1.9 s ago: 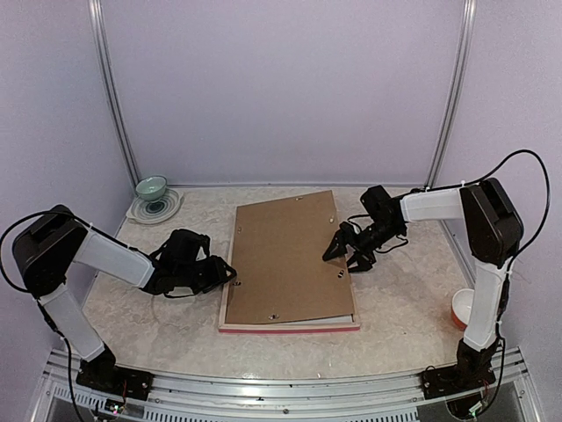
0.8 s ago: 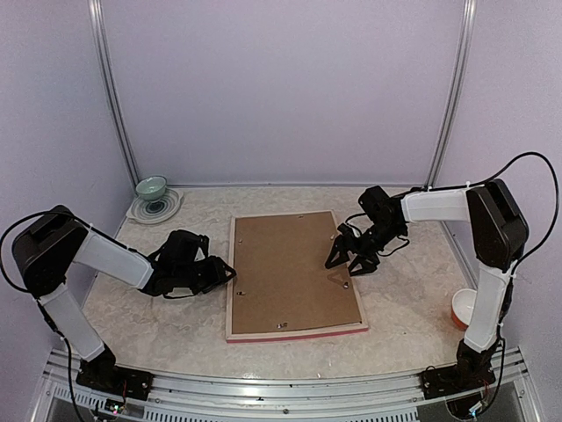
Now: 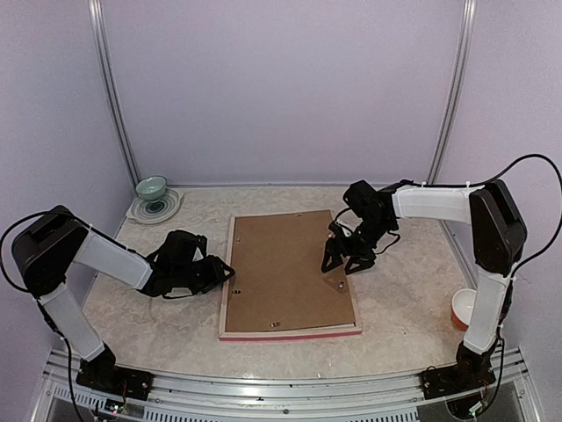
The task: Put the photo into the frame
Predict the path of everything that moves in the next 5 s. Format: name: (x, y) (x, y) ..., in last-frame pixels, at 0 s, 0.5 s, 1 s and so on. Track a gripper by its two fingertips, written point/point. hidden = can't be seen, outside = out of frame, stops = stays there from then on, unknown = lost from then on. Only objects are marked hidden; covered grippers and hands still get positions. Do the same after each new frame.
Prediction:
robot's left gripper: (224, 279)/(234, 273) (224, 279)/(234, 273) (221, 281)/(232, 275) (221, 283)/(234, 279) (220, 279)/(234, 276) (224, 276)/(238, 274) (231, 268)/(243, 266) (222, 269)/(238, 267) (224, 277)/(241, 277) (226, 276)/(244, 276) (230, 279)/(247, 279)
robot's right gripper: (323, 270)/(345, 273) (322, 265)/(345, 265) (327, 260)/(352, 258) (332, 263)/(357, 259) (334, 260)/(359, 255) (336, 262)/(361, 255) (333, 254)/(358, 248) (335, 252)/(360, 247) (337, 260)/(360, 257) stops

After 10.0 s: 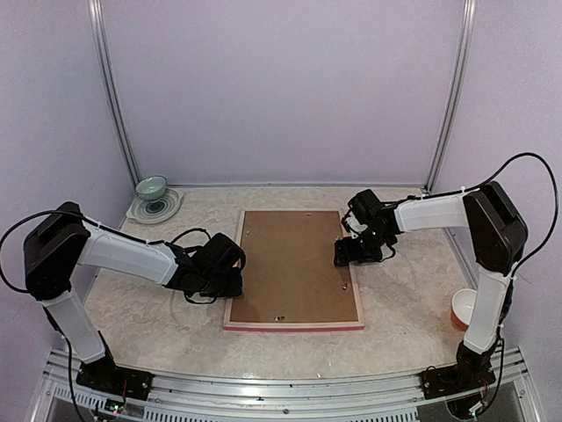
robot's left gripper: (229, 287)/(239, 286) (230, 286)/(236, 286) (222, 287)/(238, 286) (224, 283)/(239, 284) (229, 282)/(240, 283) (230, 283)/(237, 283) (229, 283)/(236, 283) (217, 276)/(233, 277) (218, 279)/(235, 280) (220, 282)/(237, 283) (221, 283)/(238, 284)
robot's right gripper: (335, 264)/(358, 261) (335, 263)/(358, 261) (335, 263)/(358, 261) (335, 263)/(358, 261) (335, 263)/(358, 261) (335, 263)/(358, 260) (335, 263)/(358, 261) (339, 262)/(362, 259) (344, 280)/(366, 274) (343, 281)/(366, 275) (341, 286)/(362, 280)

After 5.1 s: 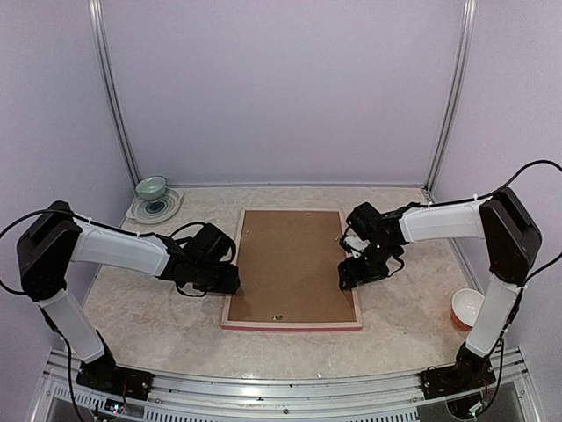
robot's left gripper: (222, 283)/(239, 284) (222, 284)/(239, 284) (221, 284)/(238, 285) (220, 286)/(237, 286) (220, 286)/(237, 287) (219, 286)/(236, 287) (216, 284)/(234, 284) (216, 251)/(239, 250) (216, 225)/(238, 223) (222, 230)/(243, 229) (225, 231)/(246, 230)
robot's right gripper: (341, 288)/(362, 282) (342, 288)/(361, 282) (344, 287)/(358, 283) (348, 286)/(358, 283) (346, 287)/(359, 283) (338, 275)/(361, 268) (329, 267)/(351, 258) (337, 230)/(363, 226) (343, 230)/(367, 229) (341, 233)/(365, 232) (341, 236)/(364, 235)

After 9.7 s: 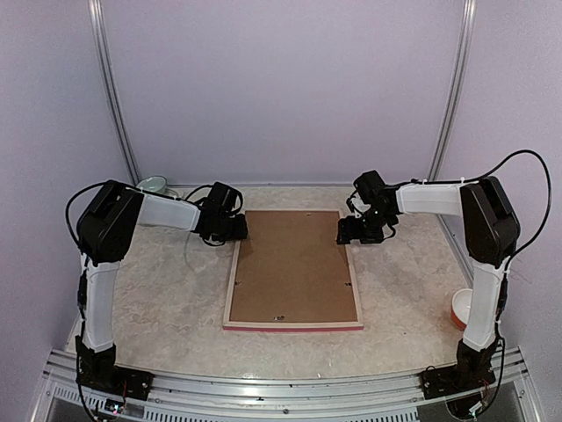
robot's left gripper: (234, 234)/(246, 232) (233, 234)/(244, 233) (233, 234)/(243, 233) (235, 234)/(241, 233) (229, 235)/(241, 234) (220, 231)/(238, 227) (221, 227)/(238, 223) (225, 231)/(242, 228) stops
robot's right gripper: (339, 242)/(362, 242) (339, 242)/(361, 242) (338, 242)/(361, 242) (338, 242)/(361, 242) (337, 238)/(360, 239) (334, 229)/(357, 229) (335, 232)/(358, 232) (334, 232)/(357, 232) (333, 235)/(355, 235) stops

